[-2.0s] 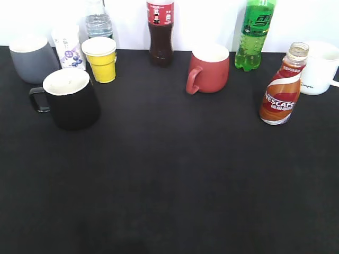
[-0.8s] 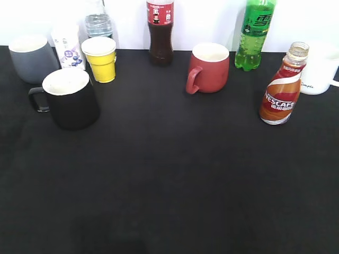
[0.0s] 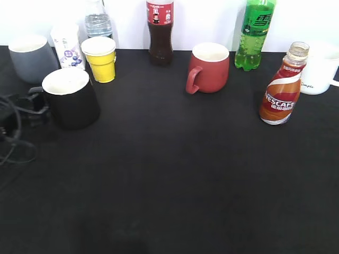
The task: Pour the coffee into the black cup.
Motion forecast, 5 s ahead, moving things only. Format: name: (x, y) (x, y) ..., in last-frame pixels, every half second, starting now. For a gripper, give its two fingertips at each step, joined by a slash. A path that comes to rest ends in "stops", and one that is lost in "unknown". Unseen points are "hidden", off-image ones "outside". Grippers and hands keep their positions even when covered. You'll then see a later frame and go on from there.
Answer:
black mug: (70, 99) (70, 96) (107, 91) (126, 86) (132, 85) (132, 85) (132, 86) (175, 97) (219, 108) (250, 105) (252, 104)
Nescafe coffee bottle: (283, 87) (283, 87) (283, 87) (283, 87) (283, 87) (283, 87) (283, 84) (295, 53) (307, 23) (308, 17) (302, 32)
robot's left gripper: (18, 99)/(40, 98) (47, 88)/(51, 89) (89, 70)/(91, 71) (114, 62)/(116, 63) (114, 62)/(116, 63) (114, 62)/(116, 63) (114, 63)/(116, 64) (114, 64)/(117, 65) (166, 75)/(167, 77) (228, 68)/(231, 70) (231, 68)/(233, 70)
robot's right gripper: outside outside outside outside outside (315, 103)/outside (269, 103)/(297, 96) (257, 95)/(277, 88) (256, 52)/(277, 34) (273, 36)/(293, 1) (274, 41)/(288, 4)

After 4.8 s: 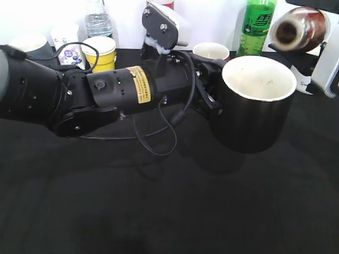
black mug: (252, 104) (252, 104) (252, 104) (251, 105) (251, 106) (227, 87) (197, 74) (147, 79) (97, 85) (82, 86) (82, 86)
Nescafe coffee bottle: (303, 29) (300, 35) (302, 32) (304, 28) (305, 25) (308, 21) (311, 19) (309, 22) (308, 24) (300, 47) (286, 70)
robot's left gripper: (231, 68)/(233, 70) (231, 68)/(233, 70) (231, 68)/(233, 70) (231, 69)/(233, 71) (230, 70)/(233, 72) (231, 69)/(233, 71) (156, 42)/(158, 43) (54, 66)/(56, 67) (52, 75)/(63, 76) (42, 71)/(56, 73) (72, 74)/(85, 80)
robot's right gripper: (273, 41)/(289, 4) (275, 41)/(287, 4) (279, 35)/outside (286, 23)/outside (288, 20)/outside (285, 15)/outside (271, 32)/(292, 21) (271, 32)/(293, 22) (271, 32)/(293, 22) (269, 64)/(291, 56) (260, 86)/(280, 79)

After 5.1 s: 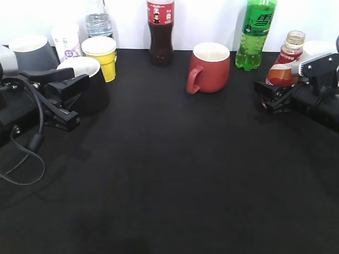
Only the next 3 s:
robot's left gripper: (72, 74)/(85, 80) (72, 74)/(85, 80) (60, 97)/(78, 103) outside/(5, 88) outside stops
robot's right gripper: (259, 87)/(279, 79) (258, 94)/(282, 88) (280, 103)/(308, 98) outside outside outside outside

